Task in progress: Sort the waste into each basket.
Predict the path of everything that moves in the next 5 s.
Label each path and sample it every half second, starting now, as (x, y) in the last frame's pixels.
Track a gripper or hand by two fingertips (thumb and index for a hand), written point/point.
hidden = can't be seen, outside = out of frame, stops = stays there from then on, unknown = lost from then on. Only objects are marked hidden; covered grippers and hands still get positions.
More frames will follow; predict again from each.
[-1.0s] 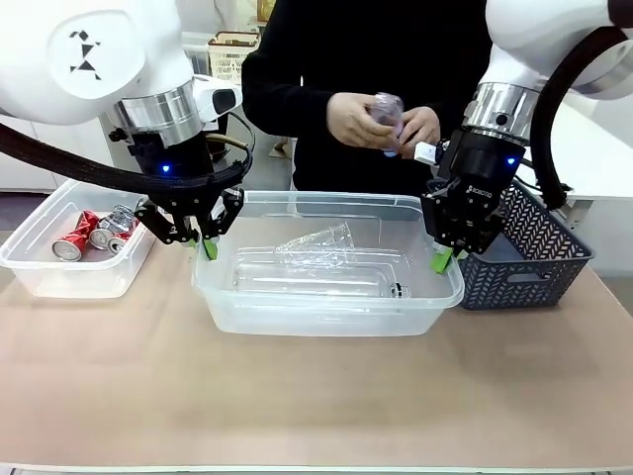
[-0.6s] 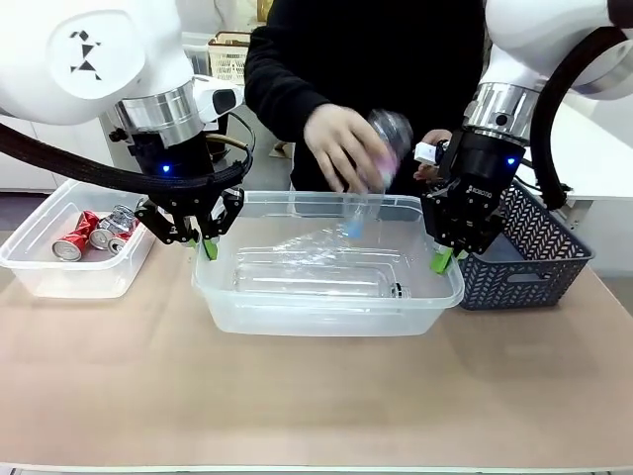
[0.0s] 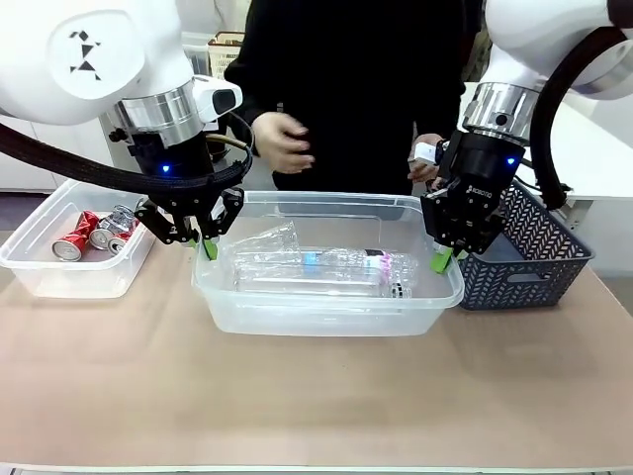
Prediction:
large clear plastic bin: (327, 264) (327, 264) (325, 260) (312, 239) (304, 226) (304, 226) (305, 225) stops
plastic bottle with blue cap: (360, 265) (360, 265) (357, 262) (345, 242) (337, 223) stops
clear plastic cup: (265, 245) (265, 245) (264, 241) (260, 222) (256, 211) (255, 211) (258, 212) stops
long clear plastic bottle: (320, 283) (320, 283) (318, 278) (305, 259) (299, 254) (299, 254) (302, 254) (305, 254) stops
hand on the left: (307, 130)/(310, 146) (243, 151)/(259, 163) (238, 160)/(255, 190) (237, 171)/(253, 204) (237, 173)/(249, 207) (237, 172)/(248, 206) (237, 170)/(252, 205) (236, 167)/(256, 203) stops
hand on the right: (411, 154)/(408, 176) (365, 141)/(367, 147) (372, 149)/(378, 190) (384, 170)/(370, 206) (377, 175)/(356, 212) stops
robot's left gripper: (211, 254)/(207, 254) (211, 254)/(207, 254) (211, 254)/(207, 255) (212, 219)/(208, 219) (214, 211)/(211, 212) (213, 210)/(210, 210) (222, 208)/(202, 210) (230, 203)/(197, 207) (236, 195)/(186, 204) (238, 196)/(188, 205) (243, 182)/(193, 194)
robot's right gripper: (442, 271)/(439, 270) (442, 271)/(439, 270) (442, 271)/(439, 270) (410, 241)/(407, 240) (396, 230)/(394, 229) (395, 229)/(393, 228) (405, 228)/(389, 223) (417, 220)/(391, 207) (419, 218)/(382, 198) (418, 217)/(380, 198) (420, 211)/(386, 186)

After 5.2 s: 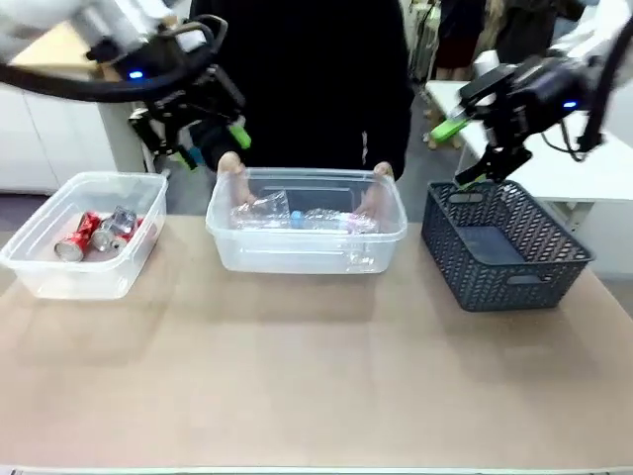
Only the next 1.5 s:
large clear plastic bin: (307, 221) (304, 191) (261, 212) (218, 232)
plastic bottle with blue cap: (336, 222) (337, 196) (290, 223) (243, 250)
clear plastic cup: (261, 211) (270, 176) (254, 197) (237, 218)
long clear plastic bottle: (306, 250) (300, 215) (252, 225) (204, 235)
hand on the left: (238, 168)/(256, 200) (225, 142)/(217, 194) outside outside
hand on the right: (378, 171)/(353, 212) (388, 159)/(371, 200) (364, 166)/(350, 193) (341, 173)/(329, 187)
robot's left gripper: (241, 144)/(193, 166) (132, 143)/(120, 188) (161, 133)/(139, 175) (157, 133)/(135, 175)
robot's right gripper: (458, 181)/(439, 135) (619, 154)/outside (600, 152)/(626, 68) (603, 151)/(630, 67)

